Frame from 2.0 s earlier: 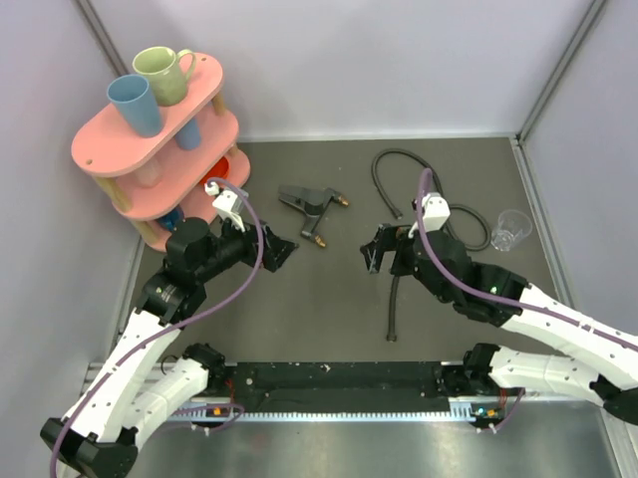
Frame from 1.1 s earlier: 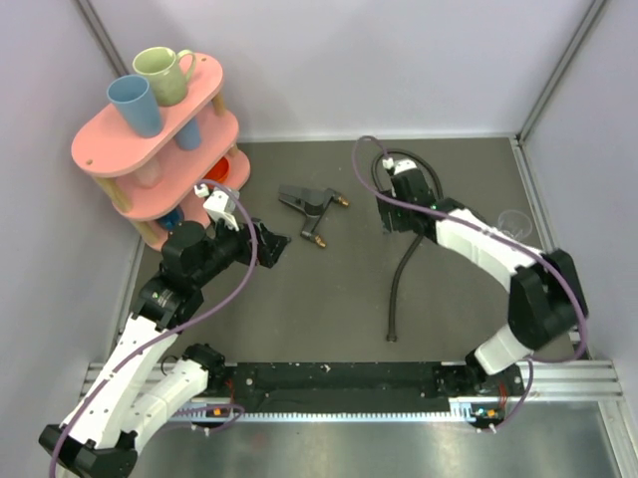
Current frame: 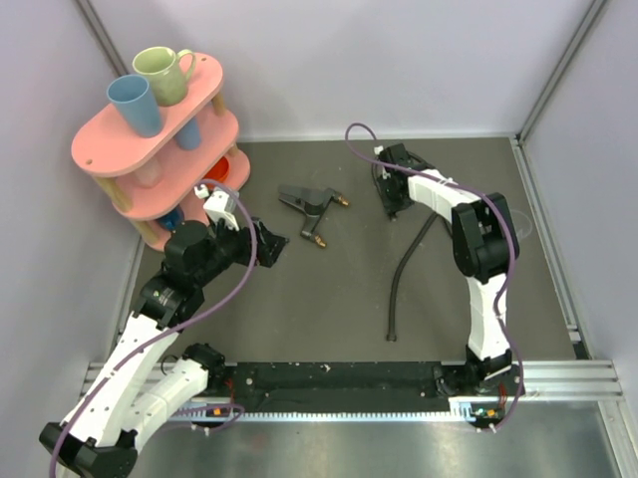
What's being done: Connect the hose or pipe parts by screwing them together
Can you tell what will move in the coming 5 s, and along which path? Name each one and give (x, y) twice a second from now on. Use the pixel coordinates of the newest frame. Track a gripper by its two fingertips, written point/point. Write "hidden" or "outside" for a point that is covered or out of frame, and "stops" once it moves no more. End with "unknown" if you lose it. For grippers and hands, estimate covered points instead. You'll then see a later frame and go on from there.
dark flexible hose: (427, 224) (422, 229) (417, 234) (416, 236) (416, 236) (416, 236) (416, 236) (416, 236) (416, 236) (412, 240) (410, 244)
robot's left gripper: (258, 231)/(286, 236) (277, 254)/(297, 251) (322, 259)/(335, 256) (333, 257)/(345, 254) (337, 253)/(349, 250) (338, 252)/(350, 250) (338, 251)/(351, 248) (341, 250)/(352, 247) (343, 252)/(349, 251) (310, 247)/(316, 246) (311, 271)/(315, 271)
robot's right gripper: (390, 212)/(394, 212) (370, 239)/(373, 240) (346, 249)/(347, 251) (343, 242)/(344, 244) (343, 239)/(344, 241) (345, 239)/(346, 241) (346, 240)/(347, 242) (346, 241)/(347, 243) (346, 244)/(348, 247) (338, 244)/(344, 226) (316, 247)/(316, 222)

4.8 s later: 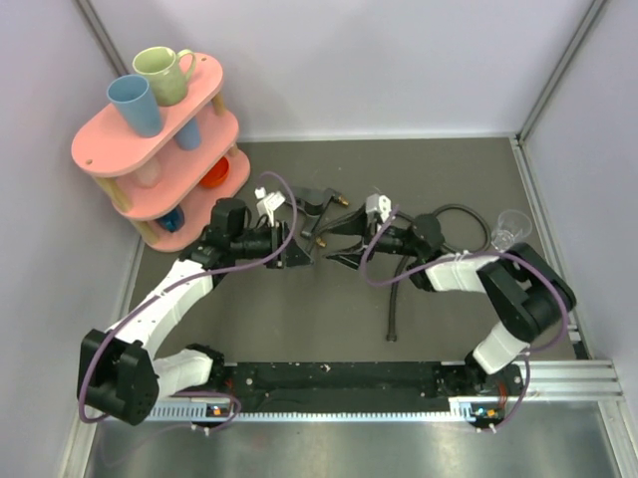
robot's left gripper: (309, 261)/(314, 261) (312, 268)/(316, 269) (311, 269)/(315, 269) (302, 257)/(311, 255) (305, 245)/(313, 243) (322, 252)/(331, 254) (328, 264)/(337, 265) (335, 263)/(335, 263) (326, 262)/(328, 261) stops
robot's right gripper: (324, 253)/(327, 230) (315, 257)/(311, 233) (312, 264)/(310, 253) (332, 257)/(332, 256) (348, 271)/(349, 269) (349, 276)/(350, 275) (347, 276)/(347, 275) (346, 275)/(346, 274) (346, 274)/(347, 273) (342, 282)/(345, 265) (325, 276)/(327, 257)

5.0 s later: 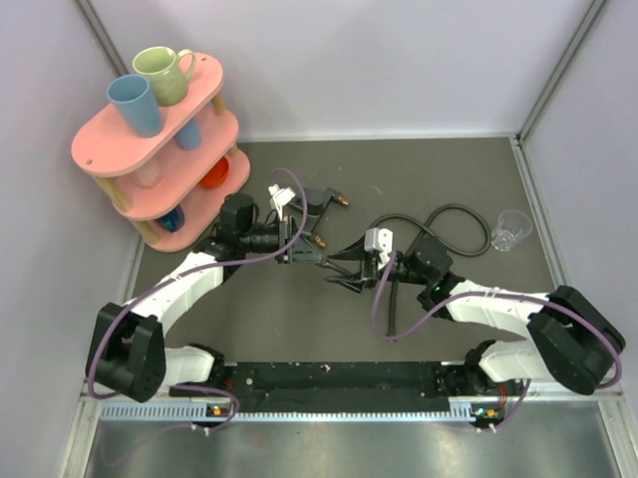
dark faucet with brass fittings: (312, 207) (312, 207) (312, 207) (312, 207) (312, 207) (312, 207) (312, 207) (312, 207) (312, 208) (303, 224) (291, 243)
robot's left gripper: (323, 259)/(324, 258) (324, 255)/(325, 255) (324, 254)/(325, 254) (317, 243)/(328, 242) (302, 214)/(317, 207) (305, 163)/(325, 161) (311, 183)/(330, 183) (321, 189)/(339, 195) (319, 191)/(334, 197) (313, 204)/(324, 209) (288, 236)/(303, 242)
robot's right gripper: (325, 277)/(327, 257) (323, 270)/(325, 254) (324, 262)/(326, 254) (330, 255)/(331, 254) (356, 258)/(357, 256) (364, 263)/(364, 261) (366, 262)/(367, 261) stops

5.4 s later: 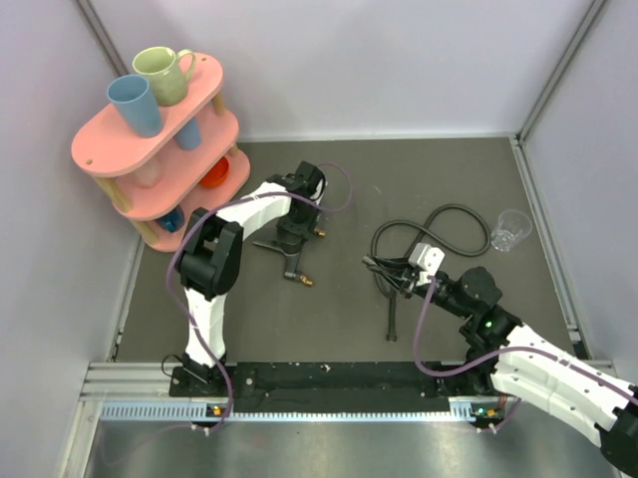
dark faucet with brass fittings: (289, 246) (289, 246) (289, 246) (288, 246) (285, 261) (283, 276) stops
robot's left gripper: (289, 234)/(303, 240) (294, 231)/(308, 236) (294, 232)/(304, 236) (295, 234)/(303, 237) (293, 247)/(302, 250) (293, 263)/(301, 265) stops
robot's right gripper: (371, 261)/(372, 260) (372, 261)/(373, 259) (373, 261)/(374, 259) (373, 262)/(374, 261) (361, 256)/(361, 254) (343, 263)/(343, 261) (332, 263)/(332, 262) stops

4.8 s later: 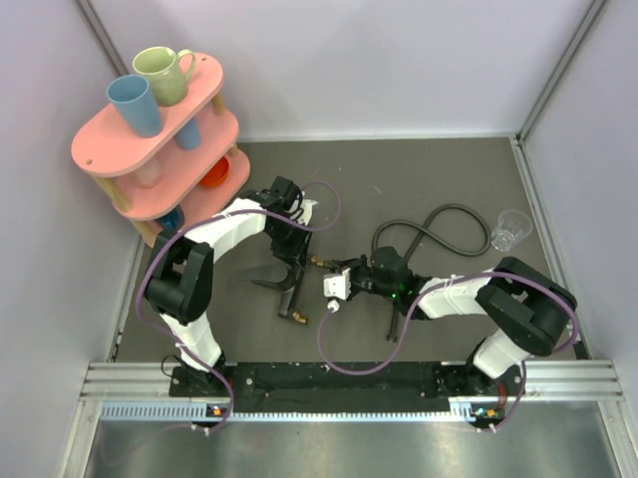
dark faucet with brass fittings: (283, 279) (283, 279) (283, 279) (282, 278) (281, 278) (282, 280) (283, 282) (284, 283) (294, 286) stops
robot's left gripper: (296, 266)/(304, 268) (297, 266)/(305, 269) (298, 267)/(306, 269) (297, 266)/(305, 269) (297, 266)/(304, 269) (297, 266)/(305, 268) (299, 266)/(307, 268) (299, 265)/(307, 267) (309, 269)/(316, 270) stops
robot's right gripper: (330, 265)/(330, 264) (330, 266)/(330, 264) (329, 266)/(329, 265) (327, 266)/(327, 265) (326, 266)/(326, 264) (327, 265)/(327, 264) (328, 265)/(329, 265) (330, 264)/(330, 264) (334, 267)/(337, 266) (336, 250)/(344, 238) (338, 280)/(339, 260)

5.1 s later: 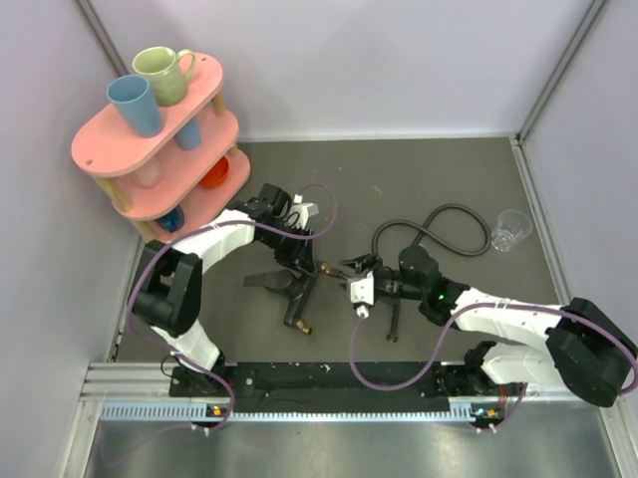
robot's left gripper: (308, 273)/(314, 274) (308, 274)/(314, 275) (307, 274)/(314, 275) (304, 275)/(311, 276) (303, 274)/(311, 275) (302, 268)/(309, 270) (304, 266)/(311, 268) (297, 264)/(305, 265) (297, 269)/(305, 269) stops
robot's right gripper: (339, 283)/(339, 264) (339, 283)/(337, 270) (334, 276)/(333, 268) (330, 275)/(330, 271) (329, 275)/(330, 271) (326, 268)/(327, 266) (324, 272)/(332, 261) (330, 267)/(336, 241) (328, 274)/(324, 255) (321, 261)/(320, 258) (320, 269)/(320, 263)

